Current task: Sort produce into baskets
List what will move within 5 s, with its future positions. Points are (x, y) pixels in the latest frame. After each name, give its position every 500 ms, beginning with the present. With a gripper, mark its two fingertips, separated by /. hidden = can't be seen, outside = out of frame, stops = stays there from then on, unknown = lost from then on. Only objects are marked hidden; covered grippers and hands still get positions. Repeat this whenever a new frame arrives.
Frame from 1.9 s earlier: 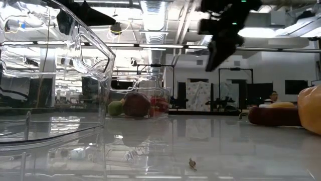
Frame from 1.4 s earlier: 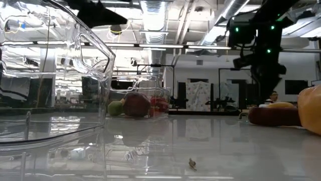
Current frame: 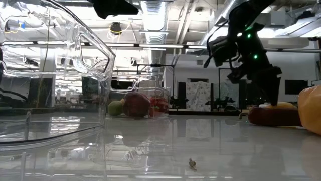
small yellow fruit: (281, 109) (269, 104) (242, 94) (164, 63) (154, 94) (154, 106) stops
dark red-brown long pepper: (278, 116) (278, 116) (278, 116) (278, 116) (278, 116) (278, 116) (278, 116) (280, 116) (248, 95) (200, 58) (187, 37)
robot's left gripper: (140, 14)/outside (138, 17)/(140, 4) outside outside (126, 2)/outside (124, 5)/outside (124, 6)/outside (124, 8)/outside (126, 7)/outside (154, 44)/(160, 30) (182, 49)/(190, 33)
robot's right gripper: (277, 105)/(271, 101) (298, 119)/(289, 113) (240, 99)/(239, 97) (157, 65)/(161, 68) (149, 69)/(154, 73) (193, 80)/(193, 84) (261, 107)/(256, 106) (266, 122)/(262, 120) (233, 109)/(232, 108) (175, 27)/(176, 33) outside/(163, 7)

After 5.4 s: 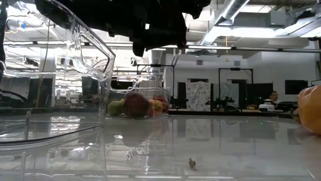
dark red-brown long pepper: (177, 21) (176, 23) (124, 3) (79, 57) (34, 112) (31, 111) stops
red chili pepper: (312, 117) (312, 117) (312, 117) (312, 117) (312, 117) (312, 117) (302, 113) (246, 83) (186, 34) (173, 18) (171, 11)
robot's left gripper: (182, 42)/(188, 33) (182, 40)/(185, 35) (141, 14)/(137, 4) (59, 37)/(47, 18) (49, 48)/(25, 11) (63, 49)/(47, 19) (67, 47)/(51, 18) (114, 26)/(113, 12) (147, 39)/(152, 32) (162, 39)/(171, 29) (171, 28)/(174, 17)
robot's right gripper: outside/(163, 5) outside/(165, 10) outside/(203, 15) (254, 36)/(243, 49) (302, 82)/(283, 82) (319, 115)/(294, 106) (311, 126)/(294, 119) (227, 71)/(221, 71) (179, 14)/(177, 20) outside outside

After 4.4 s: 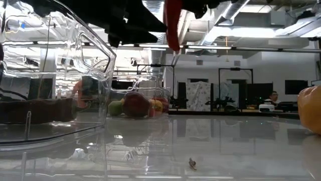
red chili pepper: (173, 19) (171, 13) (170, 6) (171, 6) (138, 2) (67, 19) (29, 75) (16, 113) (21, 112) stops
yellow-orange bell pepper: (316, 109) (316, 109) (316, 109) (316, 109) (316, 109) (316, 109) (316, 109) (315, 108) (297, 100) (254, 82) (216, 59)
robot's left gripper: (159, 40)/(168, 32) (170, 30)/(174, 20) (172, 20)/(176, 10) (173, 19)/(175, 14) outside (61, 31)/(52, 19) (32, 65)/(11, 37) (35, 65)/(10, 33) (51, 52)/(29, 20) (98, 29)/(90, 7) (133, 16)/(134, 5)
robot's right gripper: outside/(168, 2) outside outside outside outside (244, 18)/(227, 37) (300, 75)/(266, 82) outside/(303, 87) outside/(286, 104) (284, 88)/(252, 83) (181, 40)/(177, 40)

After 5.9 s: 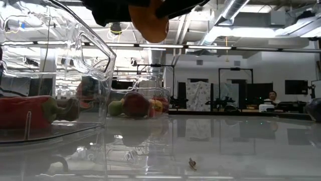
dark red-brown long pepper: (34, 110) (34, 110) (34, 110) (36, 110) (37, 110) (38, 110) (38, 110) (39, 110) stops
yellow-orange bell pepper: (149, 18) (82, 22) (14, 27) (9, 58) (3, 88) (1, 101) stops
orange-red bell pepper: hidden hidden hidden hidden hidden hidden (312, 79) (262, 79) (179, 79) (96, 79) (62, 78)
robot's left gripper: (148, 21)/(154, 9) (139, 6)/outside (31, 22)/outside (16, 61)/outside (19, 46)/outside (45, 26)/outside (52, 25)/outside (80, 0)/outside outside outside outside
robot's right gripper: (161, 12)/(158, 18) outside/(182, 13) (308, 23)/(275, 38) outside outside outside outside outside/(193, 21) outside (98, 2)/(100, 25) (314, 67)/(261, 76)

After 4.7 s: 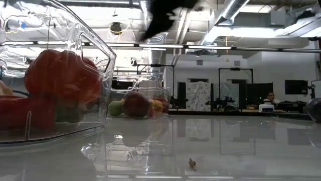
orange-red bell pepper: (63, 78) (62, 78) (62, 78) (62, 78) (62, 78) (62, 78) (60, 82) (57, 87) (54, 91) stops
off-white mushroom: hidden hidden hidden (316, 115) (226, 84) (113, 45) hidden hidden hidden hidden hidden
robot's left gripper: outside outside outside outside outside (86, 2)/outside (84, 4)/outside (82, 5)/outside stops
robot's right gripper: (151, 20)/(141, 41) outside/(319, 85) outside outside (196, 37)/(186, 45) (99, 2)/(101, 15) (201, 47)/(182, 59) outside outside outside outside

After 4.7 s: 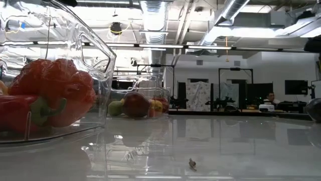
red chili pepper: (19, 114) (19, 114) (19, 114) (19, 114) (12, 115) stops
orange-red bell pepper: (53, 92) (53, 92) (53, 92) (53, 92) (41, 92) (36, 92) stops
red bell pepper: hidden (306, 84) (169, 22) (95, 23) (78, 52) (78, 62) stops
dark purple eggplant: (317, 110) (317, 110) (317, 110) (317, 110) (317, 110) (317, 110) (317, 110) (318, 111) (320, 112) (303, 103) (201, 46)
robot's left gripper: (80, 6)/outside (80, 6)/outside (83, 5)/outside (85, 4)/outside (84, 5)/outside (83, 5)/outside (82, 6)/outside (82, 6)/outside (80, 7)/outside (80, 7)/outside outside
robot's right gripper: outside outside/(308, 74) (198, 24)/(183, 23) outside/(114, 9) (188, 40)/(174, 45) (311, 78)/(294, 70) outside/(314, 83) outside/(315, 92) outside (314, 108)/(303, 97) (214, 42)/(208, 56)

